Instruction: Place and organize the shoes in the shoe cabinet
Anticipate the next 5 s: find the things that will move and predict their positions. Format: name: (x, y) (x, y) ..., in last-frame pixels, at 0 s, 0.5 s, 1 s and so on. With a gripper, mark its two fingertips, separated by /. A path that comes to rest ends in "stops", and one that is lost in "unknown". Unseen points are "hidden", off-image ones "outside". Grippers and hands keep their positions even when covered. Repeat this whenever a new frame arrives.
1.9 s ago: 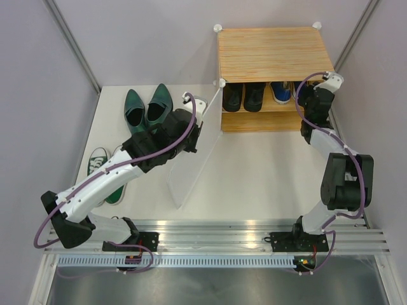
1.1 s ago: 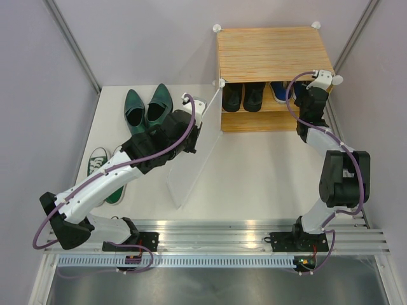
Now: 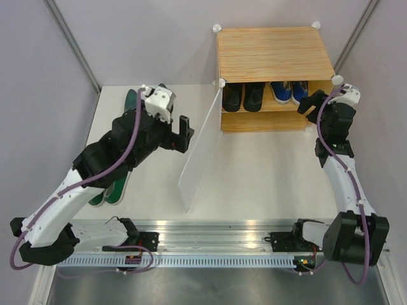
green loafer: (136, 116) (136, 116) (136, 116) (135, 113) (132, 101) (129, 89) (173, 71) (267, 140) (285, 175) (265, 169) (254, 164)
robot's left gripper: (167, 120)/(193, 130) (125, 113)/(149, 107) (118, 124)/(136, 116) (124, 130)/(132, 125) (131, 130)/(131, 130) (123, 117)/(123, 117) (161, 94)/(161, 94) (243, 153)/(243, 153) (264, 185)/(264, 185) (240, 173)/(241, 173) (238, 176)/(258, 178)
robot's right gripper: (303, 99)/(320, 107) (297, 117)/(312, 126) (288, 118)/(303, 126) (285, 120)/(300, 127) (286, 120)/(300, 127) (285, 120)/(299, 127) (289, 112)/(304, 119) (337, 111)/(353, 124) (352, 118)/(368, 134) (313, 120)/(331, 130) (307, 125)/(324, 134)

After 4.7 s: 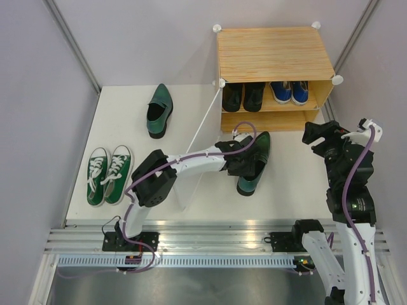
green loafer: (254, 164) (253, 165) (252, 166) (252, 166) (252, 166) (252, 165) (250, 157) (245, 142) (240, 130) (236, 128) (235, 130)
robot's left gripper: (239, 175)/(251, 175) (240, 166)/(262, 171) (207, 111)/(235, 120) (154, 125)/(181, 130) (143, 125)/(170, 128) (146, 127)/(173, 131) (148, 127)/(174, 131) (149, 127)/(176, 131) (150, 128)/(176, 132) stops
robot's right gripper: (308, 122)/(326, 131) (304, 129)/(321, 140) (273, 160)/(286, 166) (257, 173)/(269, 179) (261, 171)/(263, 172) (261, 171)/(261, 171) (261, 167)/(261, 167) (254, 143)/(254, 143) (249, 132)/(249, 132) (245, 131)/(245, 131) (240, 129)/(247, 131)

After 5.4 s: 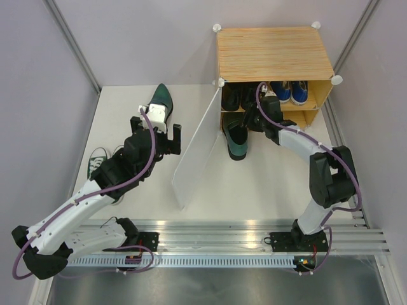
green loafer: (235, 130) (235, 130) (235, 130) (235, 130) (235, 129) (234, 127) (233, 122) (231, 118) (230, 115) stops
robot's right gripper: (240, 122)/(249, 124) (242, 128)/(252, 130) (241, 142)/(259, 143) (234, 155)/(253, 156) (230, 148)/(247, 148) (232, 145)/(245, 145) (230, 133)/(243, 133) (228, 132)/(241, 131) (227, 128)/(240, 128) (226, 127)/(241, 127) (227, 126)/(245, 126)

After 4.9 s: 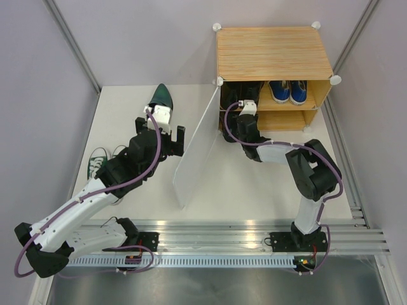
robot's left gripper: (156, 130)/(182, 135) (156, 130)/(182, 135) (156, 130)/(182, 135) (156, 130)/(182, 135) (156, 130)/(182, 135) (157, 130)/(182, 135) (147, 126)/(172, 129) (131, 116)/(152, 112) (138, 116)/(155, 109) (146, 127)/(156, 122) (150, 130)/(150, 130)
robot's right gripper: (226, 125)/(244, 125) (233, 138)/(248, 138) (233, 140)/(239, 140) (229, 131)/(233, 131) (230, 129)/(234, 129) (229, 129)/(236, 129) (234, 142)/(243, 142) (240, 147)/(250, 147) (240, 149)/(250, 150) stops

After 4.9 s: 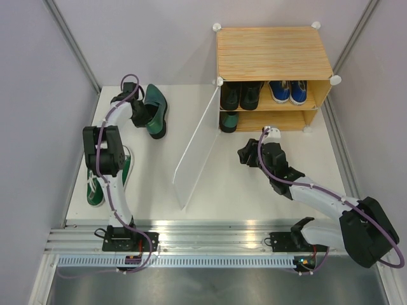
green loafer: (155, 111) (147, 95) (199, 125) (251, 155) (275, 171) (241, 161) (238, 168) stops
robot's left gripper: (150, 126)/(150, 126) (141, 116)/(141, 116) (160, 103)/(160, 103) (242, 149)/(242, 149) (257, 185)/(257, 185) (230, 175)/(236, 175) (232, 177)/(250, 182) (217, 129)/(241, 140) (154, 126)/(180, 130) (148, 132)/(173, 134) (148, 132)/(173, 134)
robot's right gripper: (239, 151)/(250, 151) (241, 147)/(251, 147) (261, 135)/(275, 137) (314, 131)/(333, 145) (348, 143)/(364, 163) (302, 142)/(323, 154) (289, 146)/(311, 157) (258, 161)/(279, 163) (240, 181)/(258, 179) (233, 184)/(252, 181) (239, 183)/(258, 181)

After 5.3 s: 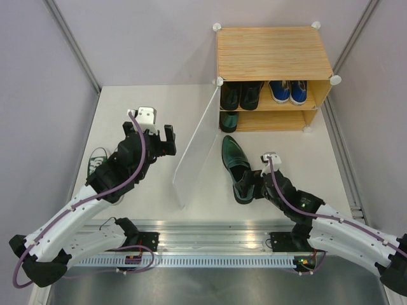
green loafer: (238, 169) (237, 169) (236, 167) (241, 166) (256, 165) (260, 156) (255, 141) (252, 127) (250, 124) stops
robot's right gripper: (235, 185)/(254, 182) (233, 193)/(253, 189) (231, 186)/(250, 183) (231, 184)/(249, 183) (249, 183)/(265, 187) (252, 175)/(268, 178) (248, 155)/(265, 157) (245, 139)/(262, 140) (244, 138)/(260, 139) (243, 135)/(261, 136) (246, 131)/(265, 133)

